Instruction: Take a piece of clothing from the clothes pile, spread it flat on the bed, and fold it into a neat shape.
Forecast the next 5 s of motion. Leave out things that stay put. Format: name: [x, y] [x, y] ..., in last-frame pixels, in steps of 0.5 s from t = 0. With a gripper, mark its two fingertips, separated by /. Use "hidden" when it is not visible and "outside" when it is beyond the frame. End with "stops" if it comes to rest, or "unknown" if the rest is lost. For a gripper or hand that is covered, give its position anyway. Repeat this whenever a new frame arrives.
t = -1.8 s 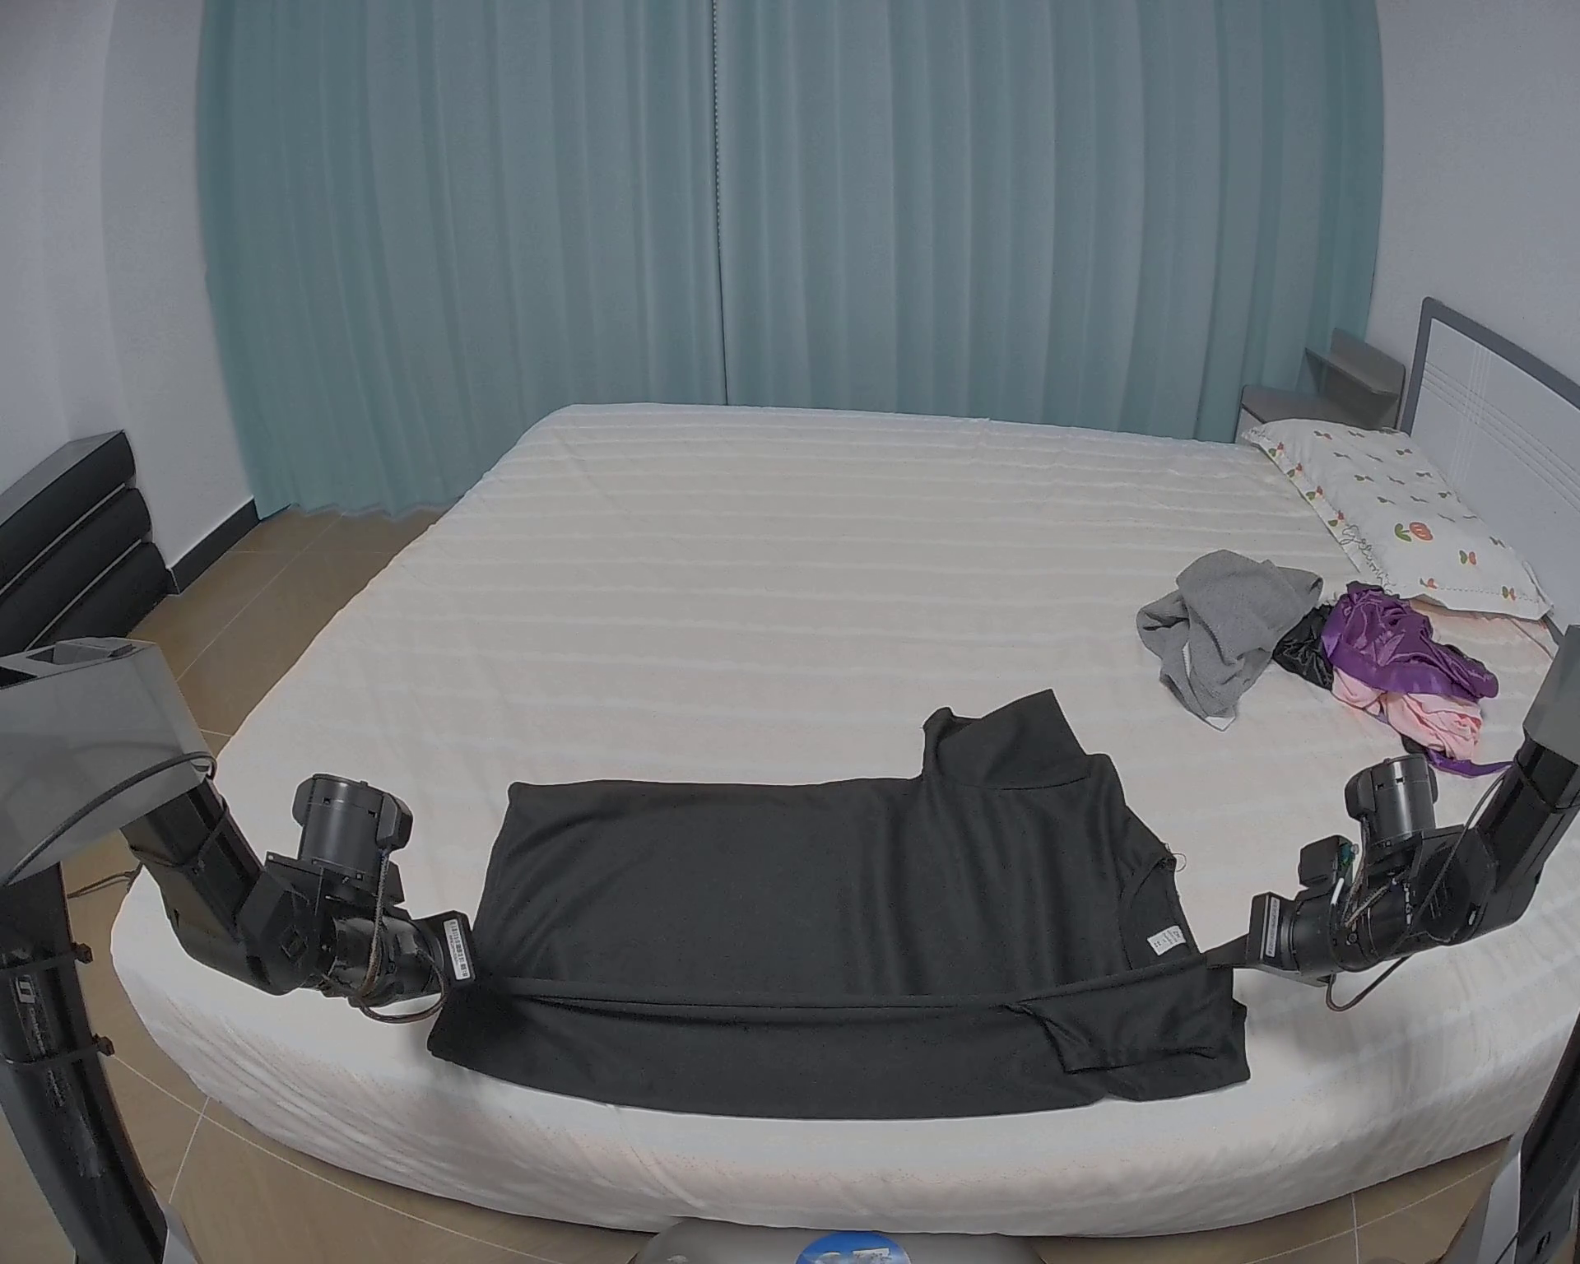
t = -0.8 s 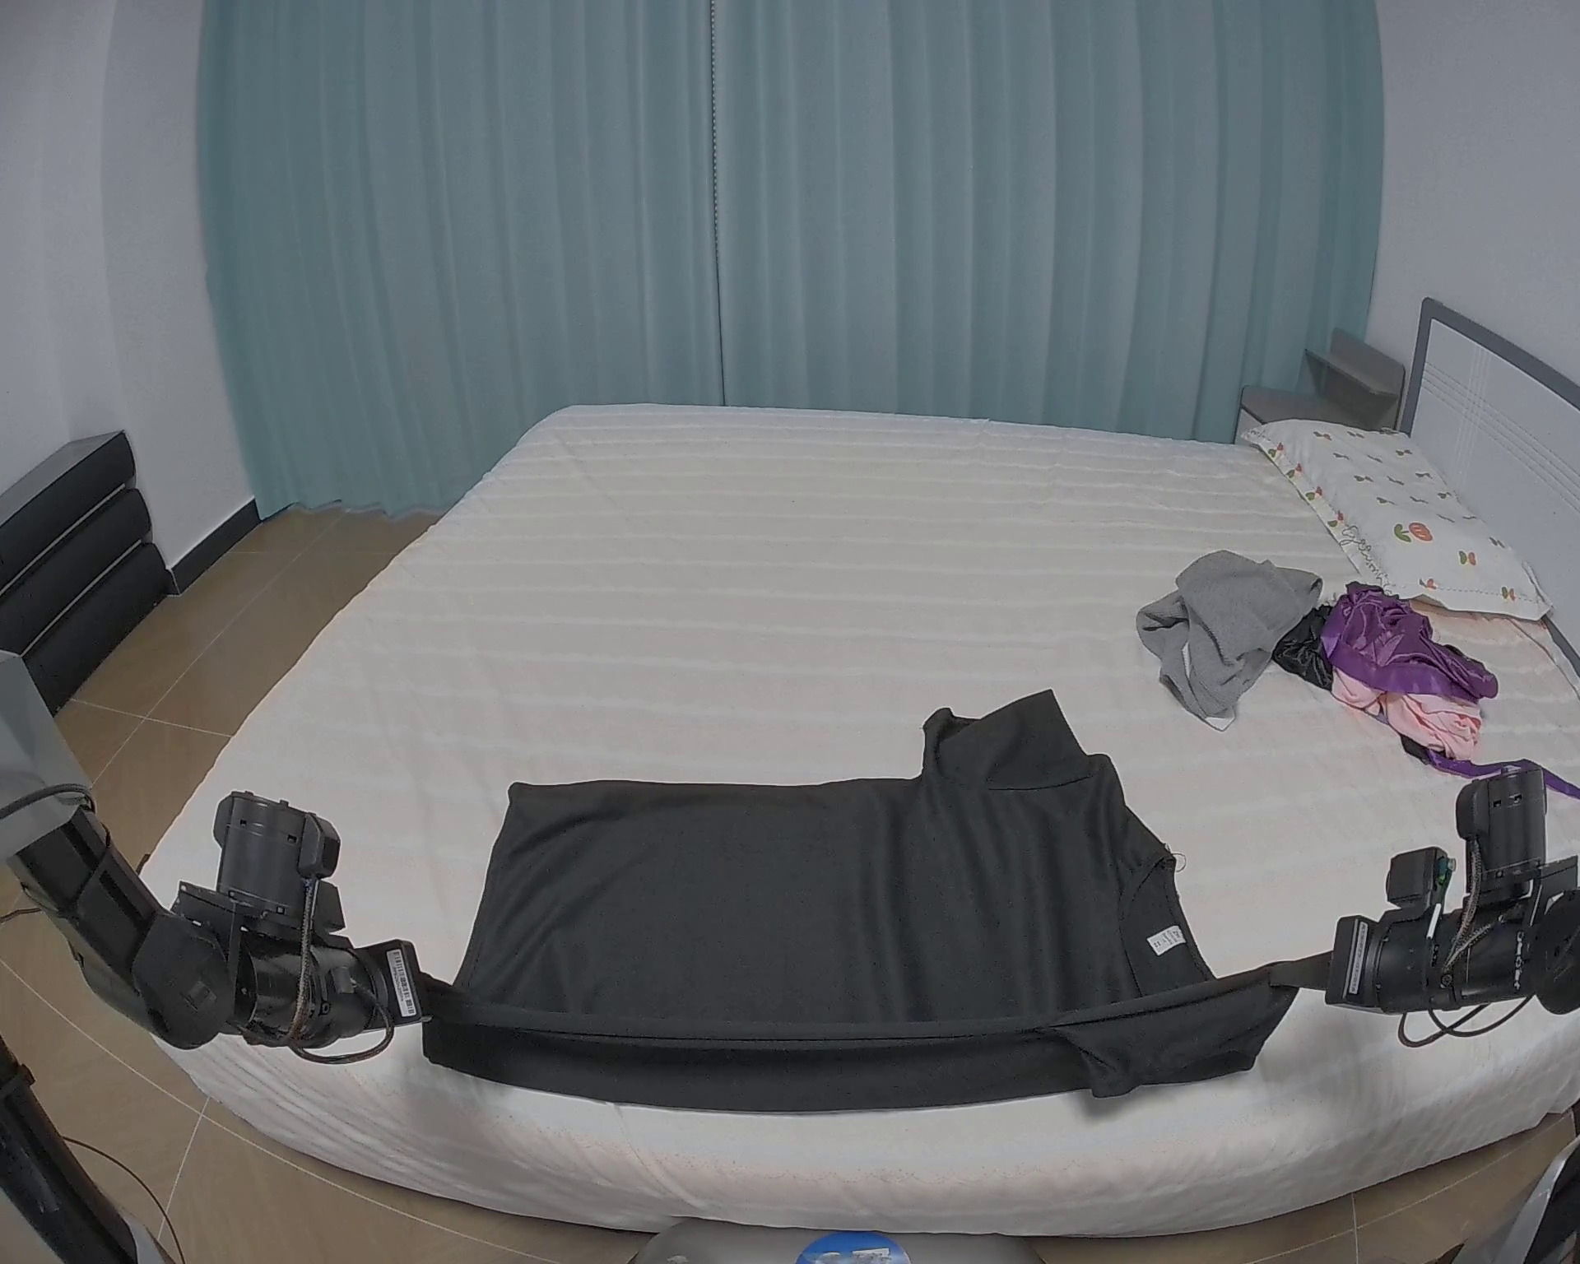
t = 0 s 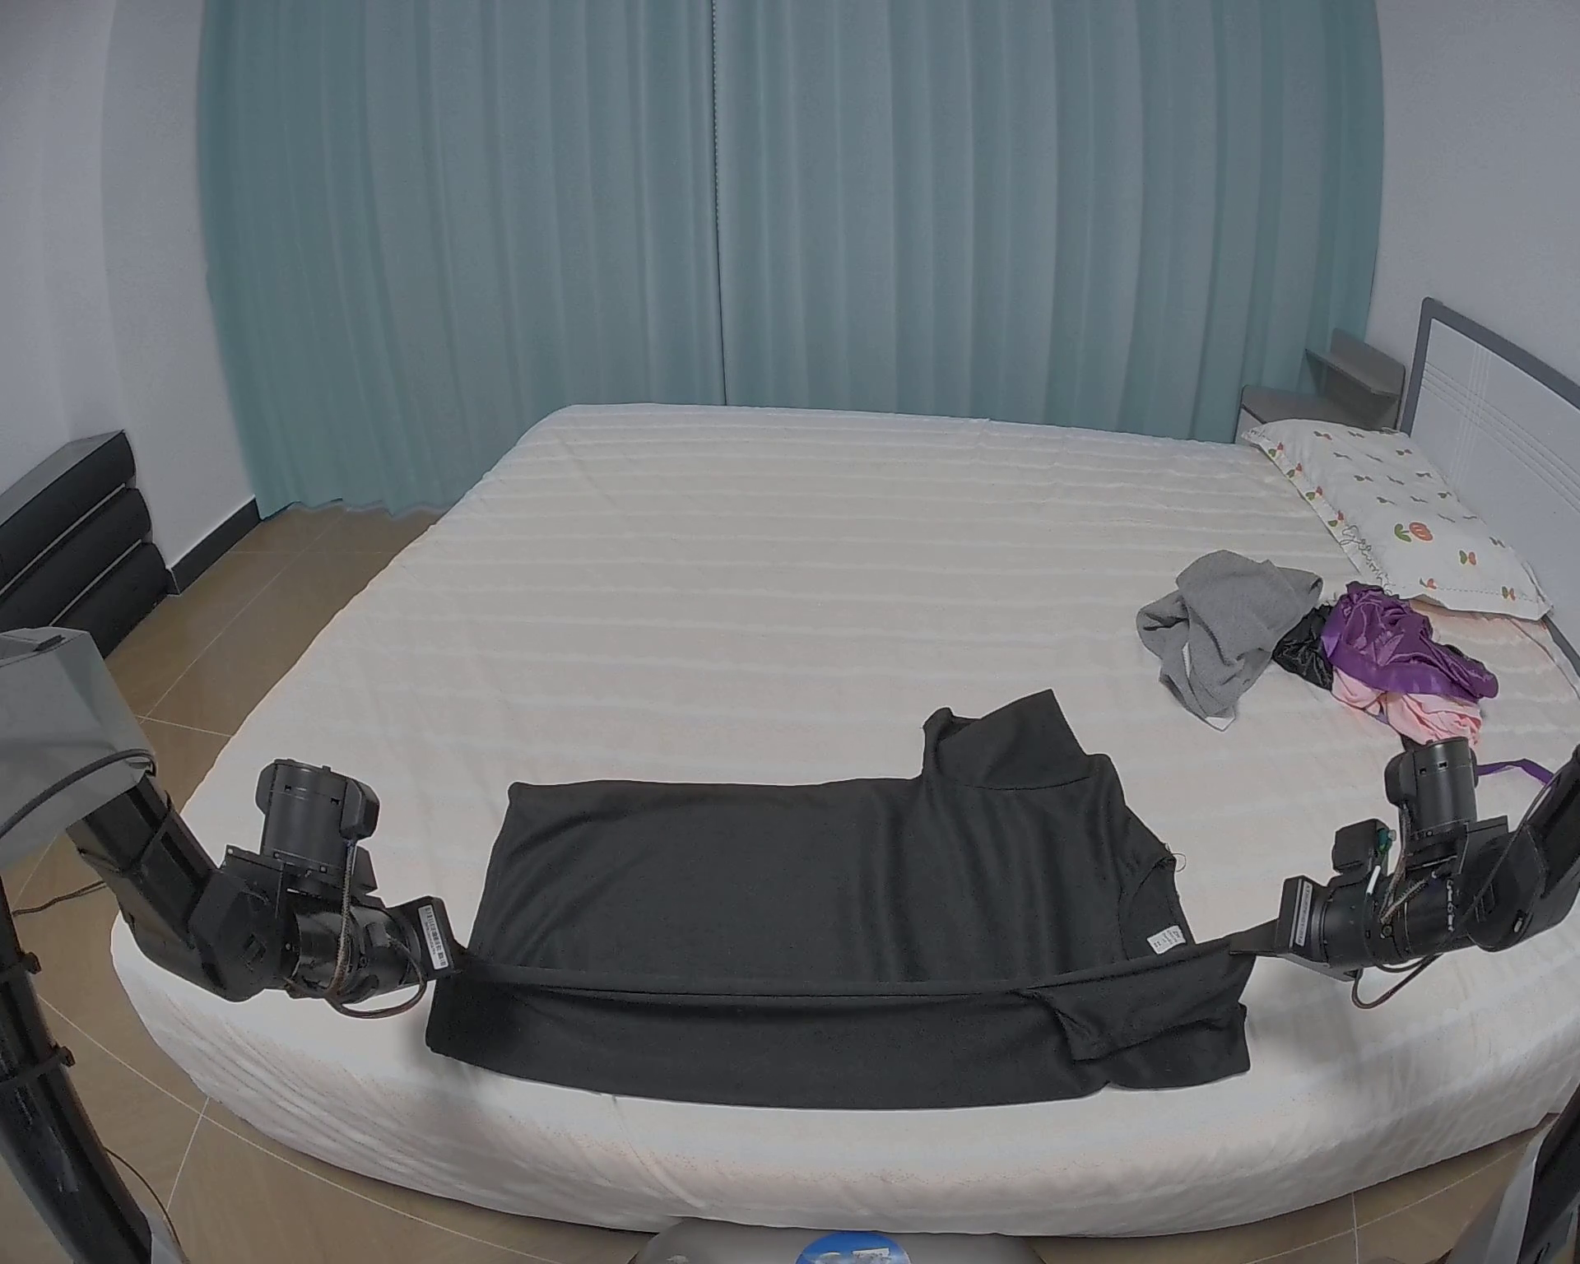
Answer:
robot's left gripper: [437, 960]/[443, 958] [455, 954]/[461, 952] [421, 970]/[514, 929] [433, 979]/[517, 918] [454, 990]/[536, 923] [483, 1012]/[572, 951] [474, 969]/[558, 906] [445, 882]/[502, 796] [435, 952]/[505, 880] [444, 954]/[509, 894] [462, 942]/[467, 938]
robot's right gripper: [1237, 947]/[1240, 949] [1211, 950]/[1216, 952] [1159, 935]/[1227, 968] [1166, 932]/[1228, 978] [1163, 962]/[1223, 1010] [1149, 978]/[1212, 1024] [1145, 986]/[1209, 1031] [1142, 990]/[1206, 1034] [1143, 991]/[1207, 1036] [1141, 989]/[1206, 1032] [1122, 951]/[1190, 985]

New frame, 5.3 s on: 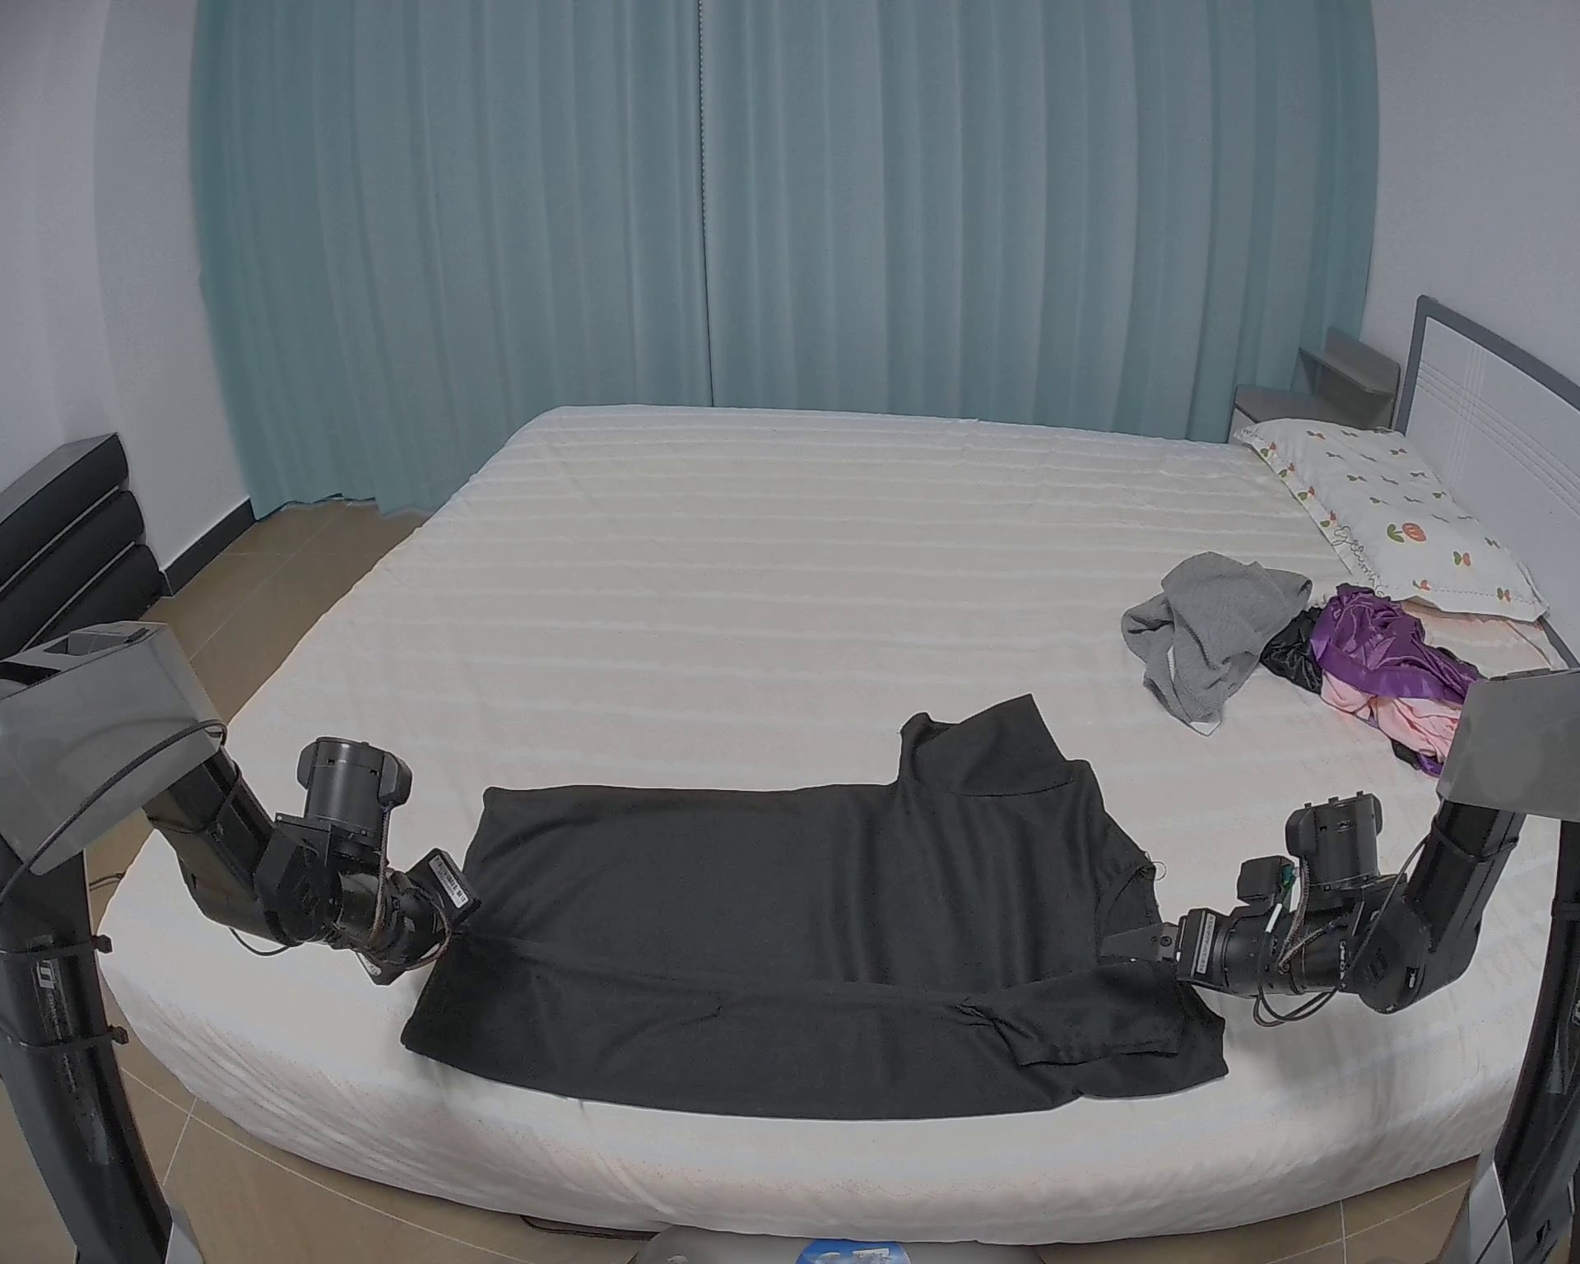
robot's left gripper: [458, 931]/[462, 927] [457, 931]/[461, 927] [449, 936]/[454, 932] [429, 935]/[434, 931] [406, 934]/[411, 930] [388, 938]/[393, 933] [409, 932]/[414, 927] [438, 926]/[443, 922] [414, 964]/[490, 898] [413, 974]/[484, 899] [408, 983]/[480, 908]
robot's right gripper: [1106, 948]/[1176, 970] [1122, 972]/[1146, 978] [1156, 970]/[1160, 971] [1183, 961]/[1187, 962] [1204, 962]/[1208, 963] [1212, 955]/[1216, 956] [1196, 909]/[1200, 911] [1157, 908]/[1161, 910] [1109, 897]/[1170, 938] [1086, 934]/[1157, 999] [1101, 933]/[1177, 992]

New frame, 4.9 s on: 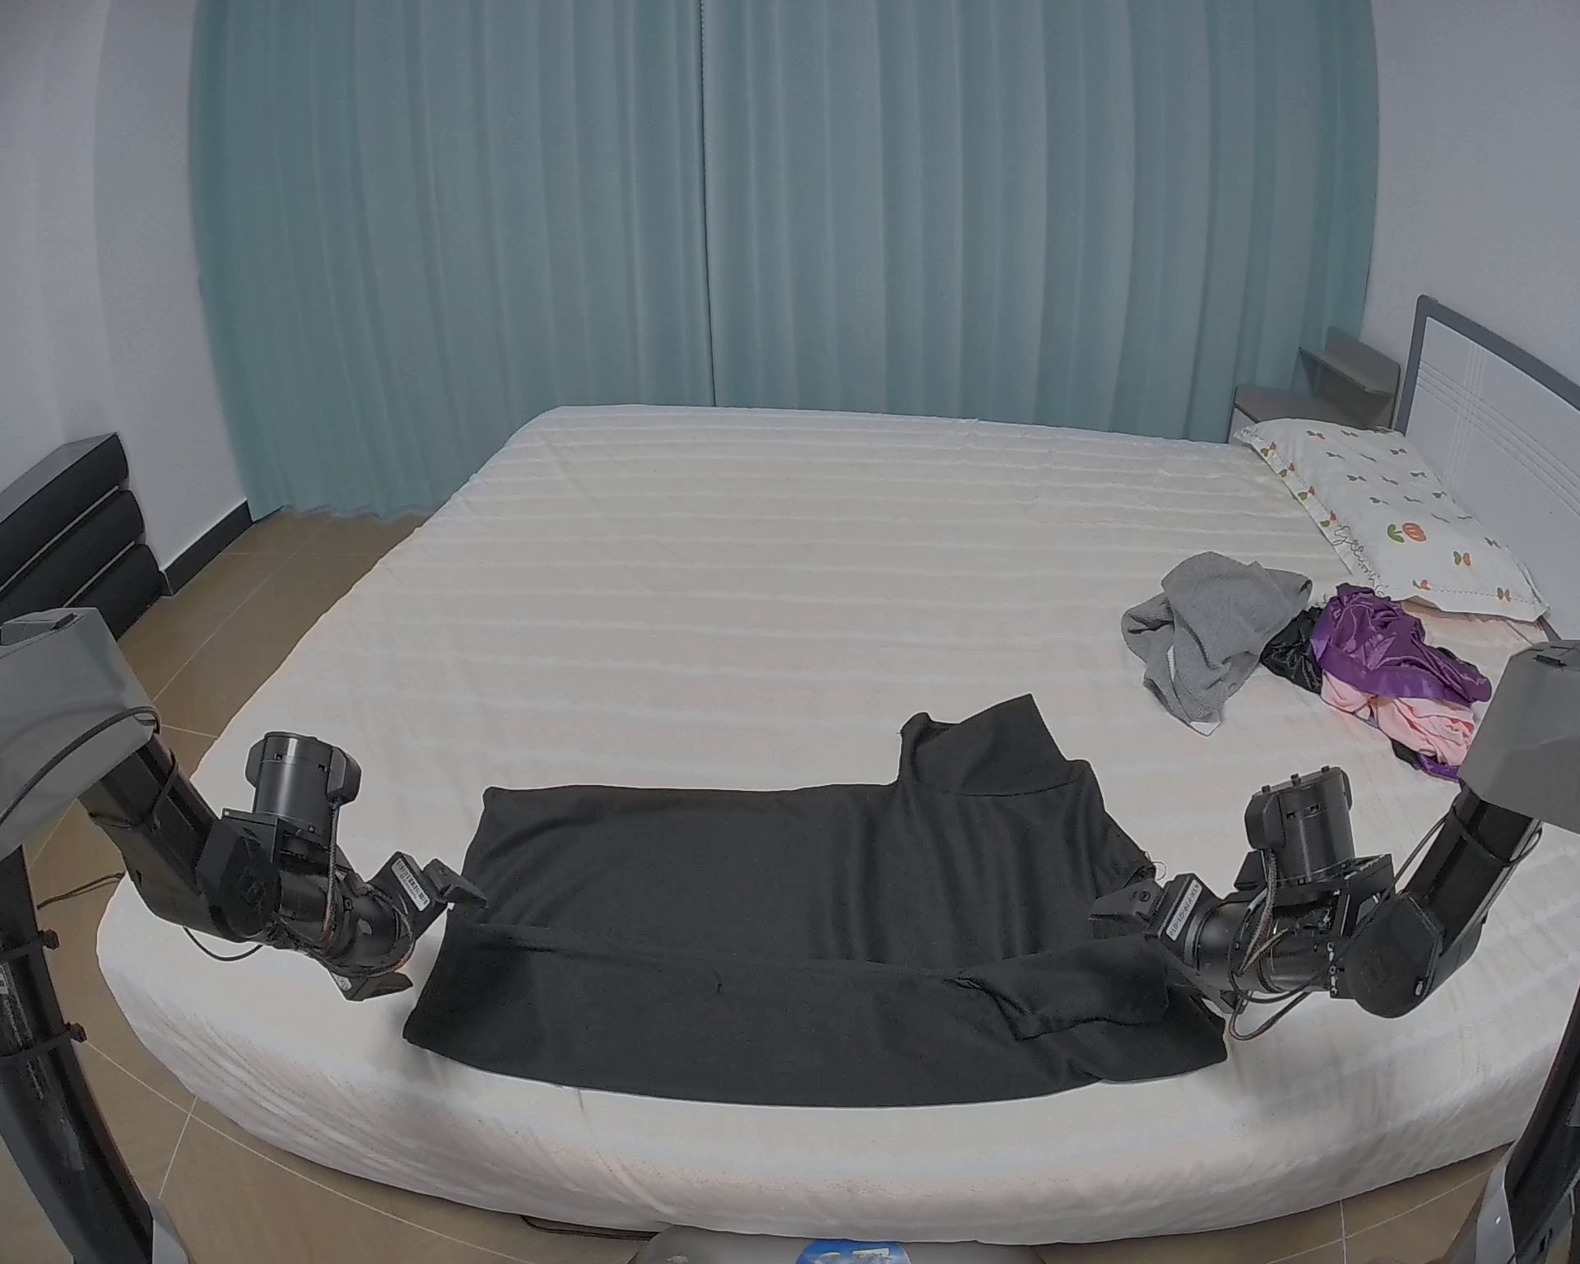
robot's right gripper: [1098, 913]/[1171, 978] [1095, 968]/[1176, 1016] [1104, 978]/[1132, 992] [1134, 979]/[1138, 982] [1157, 975]/[1161, 979] [1176, 989]/[1182, 994] [1134, 955]/[1211, 1000] [1093, 924]/[1170, 968] [1108, 893]/[1177, 952] [1121, 876]/[1178, 949] [1121, 877]/[1179, 950]

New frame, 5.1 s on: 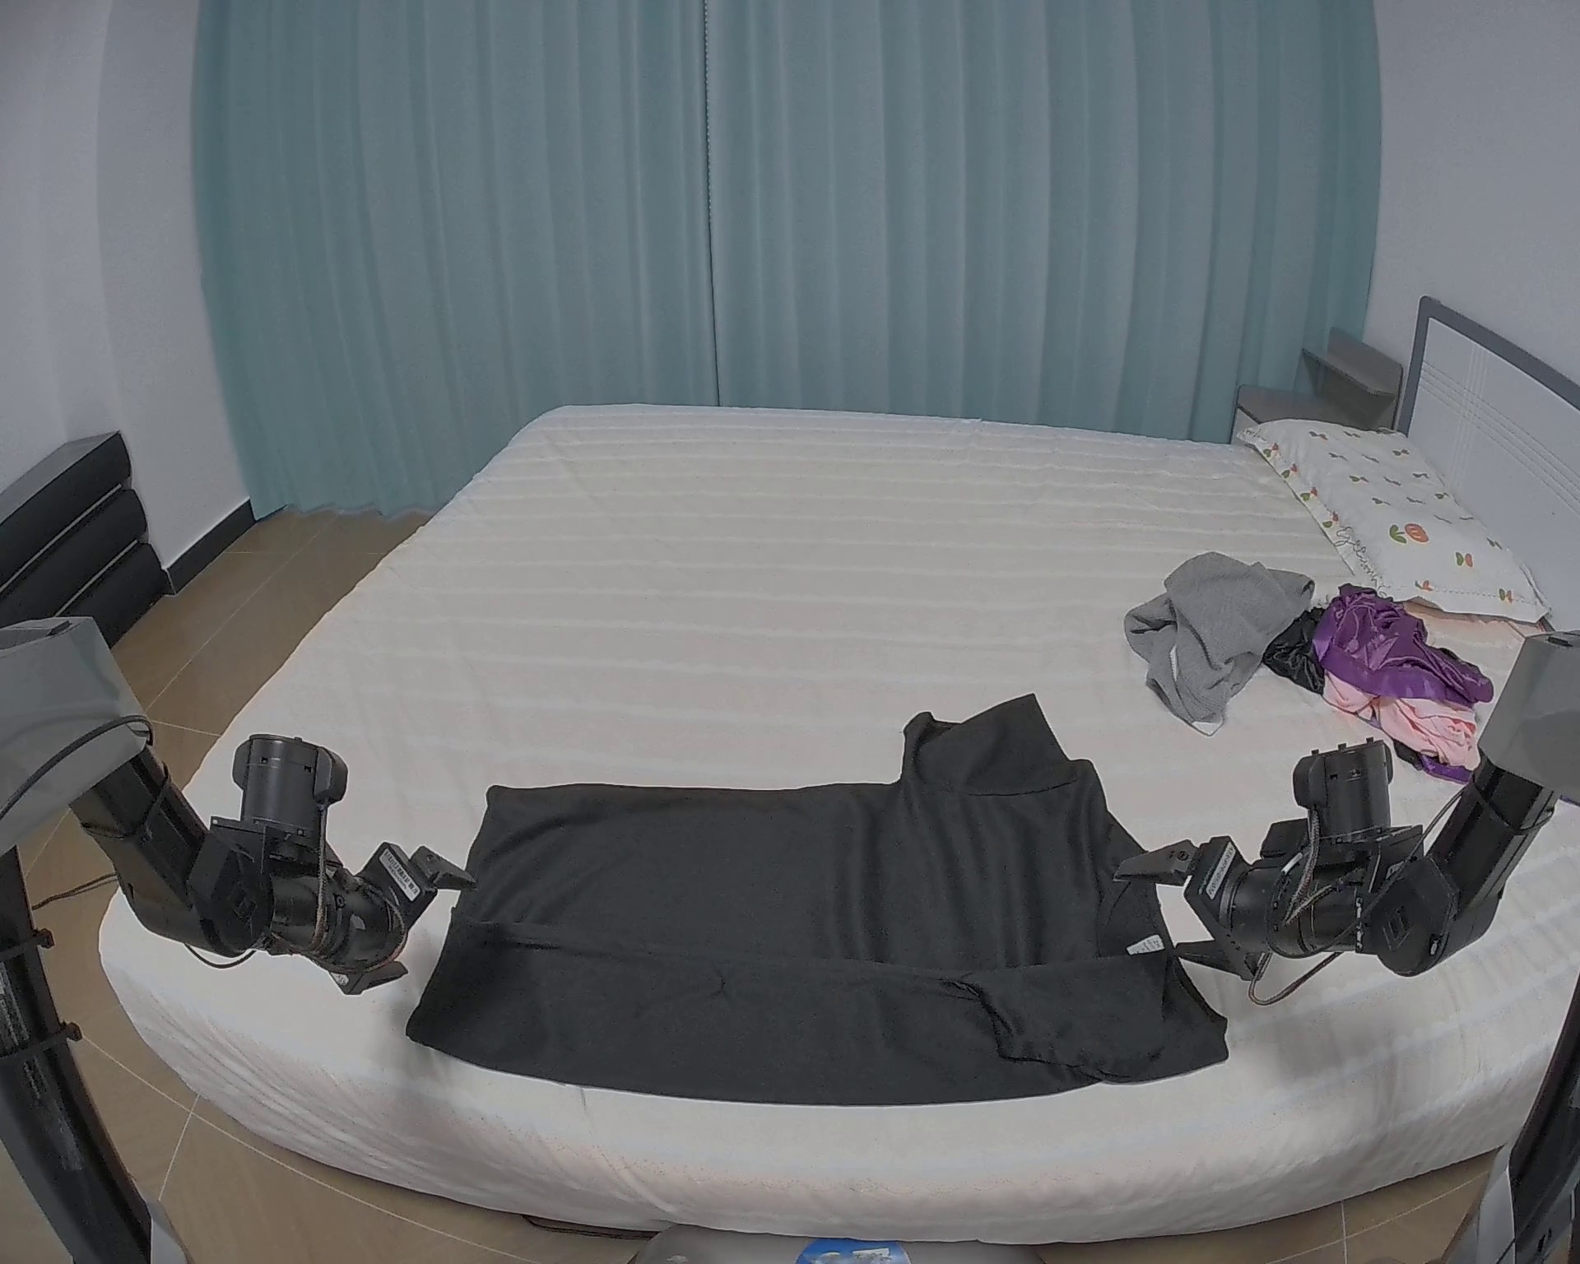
robot's left gripper: [403, 968]/[468, 887] [413, 868]/[476, 784] [455, 765]/[516, 696] [485, 785]/[546, 725] [488, 798]/[534, 755] [490, 780]/[494, 776] [492, 776]/[496, 771] [495, 775]/[499, 771] [495, 776]/[499, 772] [497, 774]/[501, 770] [491, 756]/[495, 752]
robot's right gripper: [1120, 876]/[1178, 949] [1118, 870]/[1176, 942] [1114, 870]/[1174, 942] [1108, 871]/[1168, 941] [1100, 869]/[1162, 939] [1098, 829]/[1158, 901] [1063, 765]/[1127, 827] [1039, 717]/[1111, 763] [1028, 733]/[1098, 774] [1071, 761]/[1075, 764] [1097, 749]/[1101, 752]

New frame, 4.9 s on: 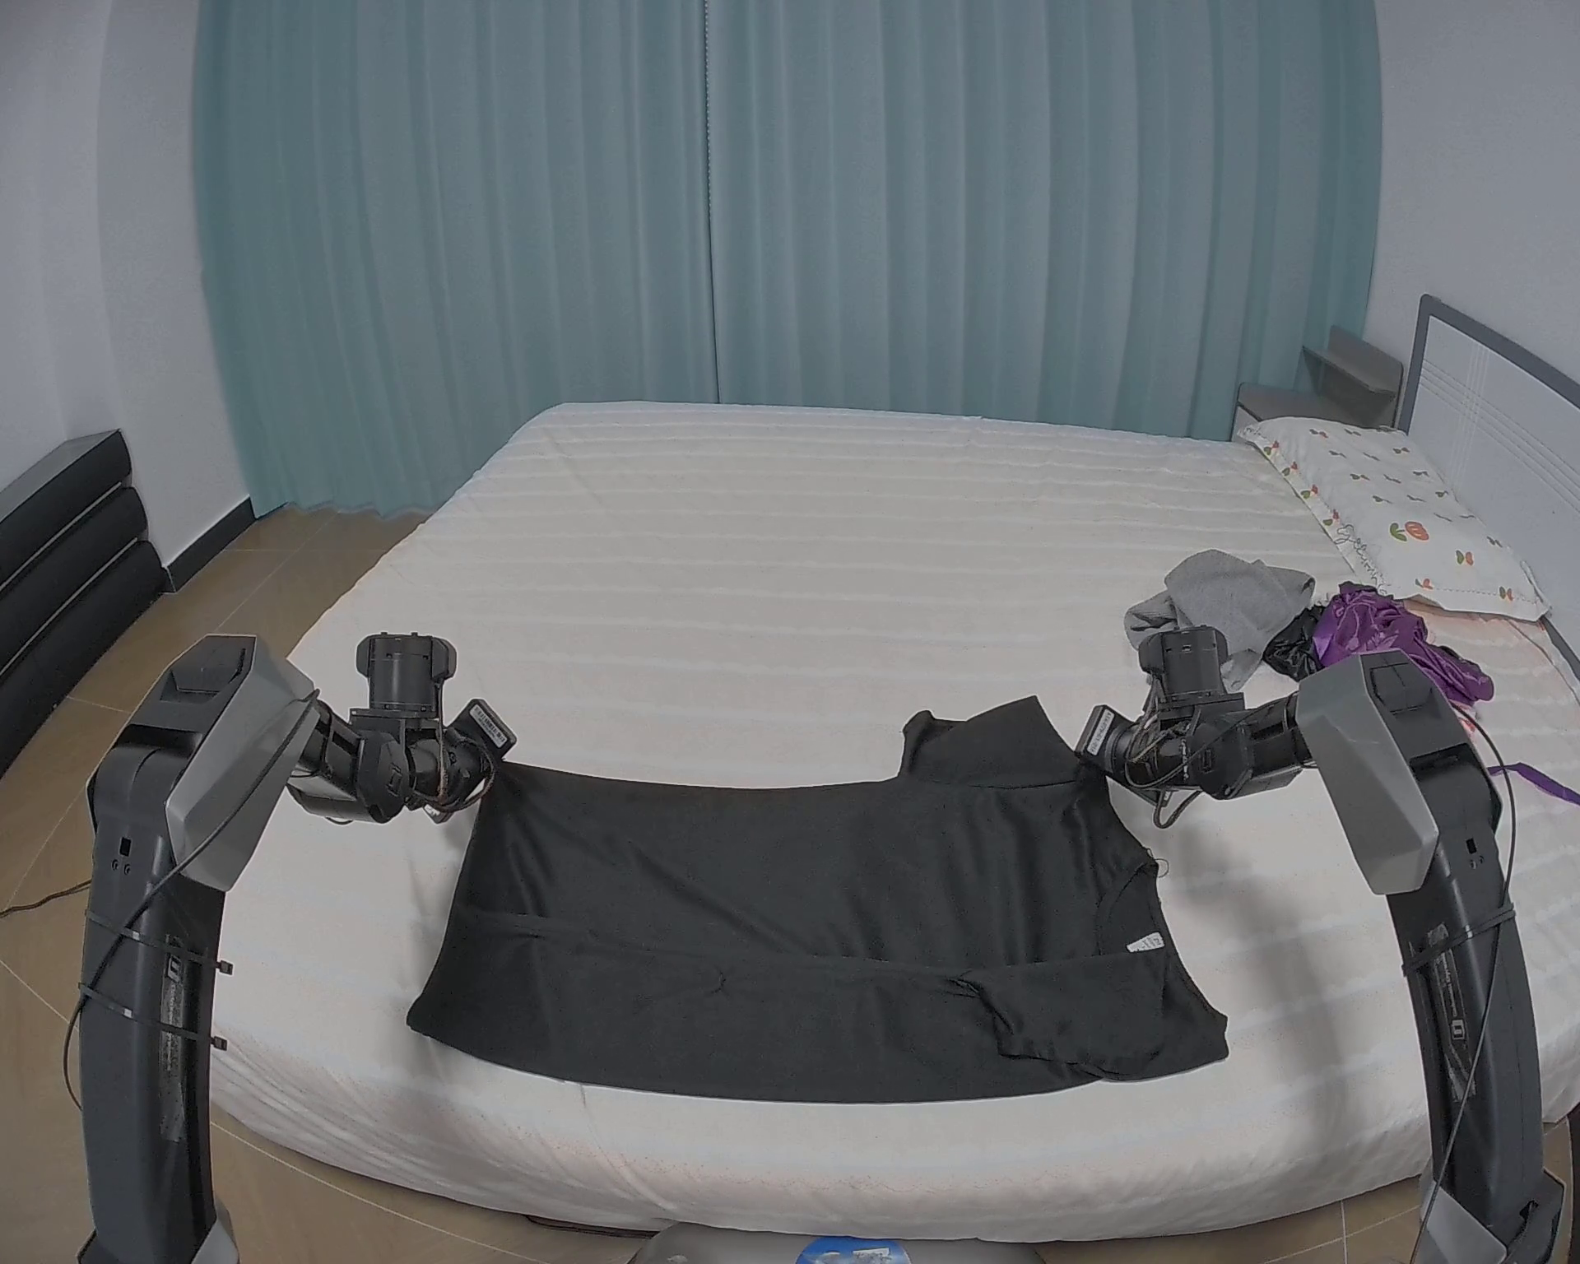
black T-shirt: [834, 921] [826, 911] [825, 914] [825, 910] [826, 916] [827, 926] [829, 946] [833, 964] stops
robot's left gripper: [493, 761]/[497, 757] [479, 745]/[483, 740] [471, 745]/[474, 740] [472, 744]/[475, 739] [478, 747]/[482, 743] [472, 773]/[476, 769] [457, 808]/[461, 804] [451, 873]/[456, 869] [444, 913]/[469, 896] [420, 873]/[495, 817] [445, 862]/[518, 809]
robot's right gripper: [1089, 759]/[1094, 762] [1108, 720]/[1112, 722] [1107, 726]/[1111, 728] [1112, 713]/[1116, 716] [1121, 715]/[1124, 717] [1123, 754]/[1127, 757] [1137, 794]/[1141, 797] [1150, 866]/[1154, 868] [1147, 911]/[1153, 913] [1119, 842]/[1181, 881] [1112, 836]/[1174, 882]

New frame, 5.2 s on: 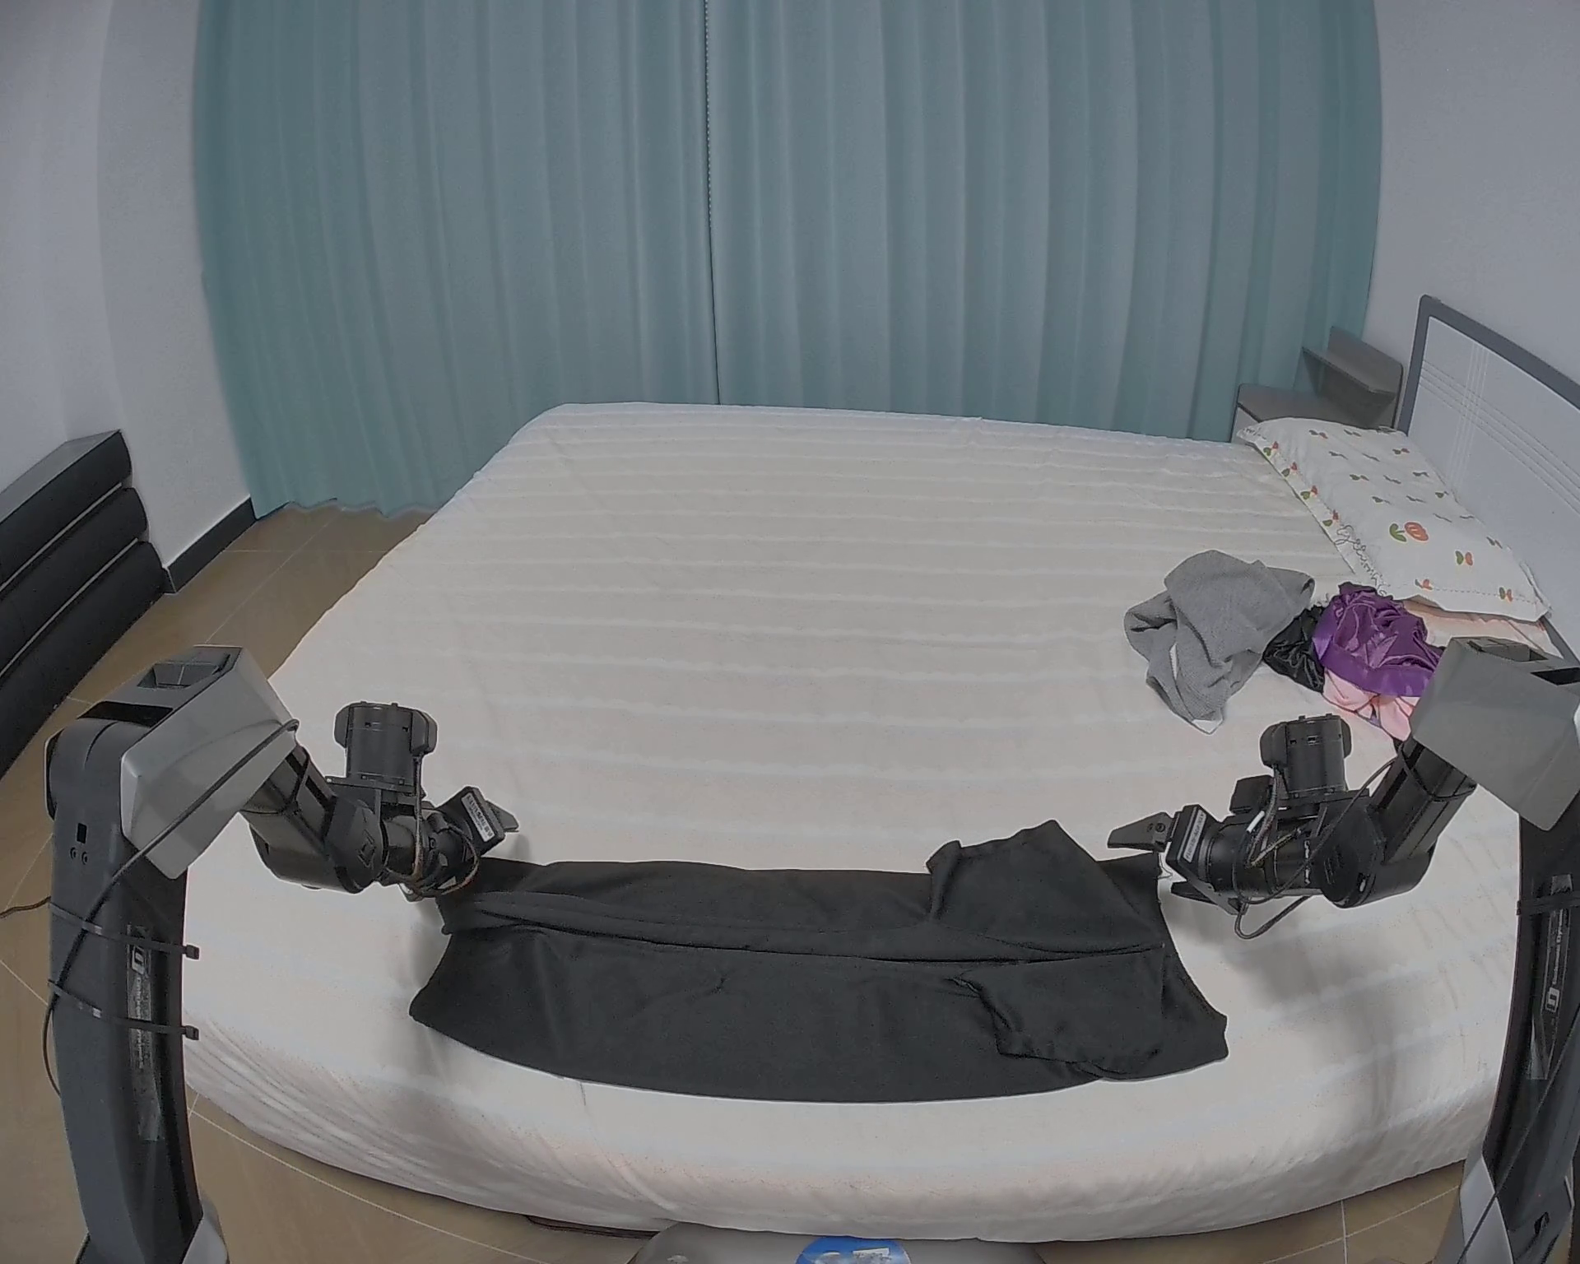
black T-shirt: [832, 970] [827, 968] [822, 965] [823, 965] [825, 966] [827, 968] [827, 959] [829, 921] stops
robot's left gripper: [460, 865]/[513, 827] [459, 828]/[463, 824] [444, 814]/[448, 810] [446, 817]/[449, 813] [449, 827]/[453, 823] [416, 865]/[477, 799] [400, 951]/[463, 881] [397, 982]/[464, 912] [437, 952]/[460, 931] [428, 960]/[433, 956] [427, 965]/[431, 961]
robot's right gripper: [1113, 841]/[1174, 887] [1115, 833]/[1181, 879] [1093, 816]/[1164, 859] [1132, 841]/[1138, 844] [1146, 821]/[1150, 823] [1112, 803]/[1181, 852] [1146, 846]/[1204, 912] [1148, 881]/[1202, 953] [1139, 920]/[1203, 985] [1117, 961]/[1189, 1018] [1141, 970]/[1217, 1024]

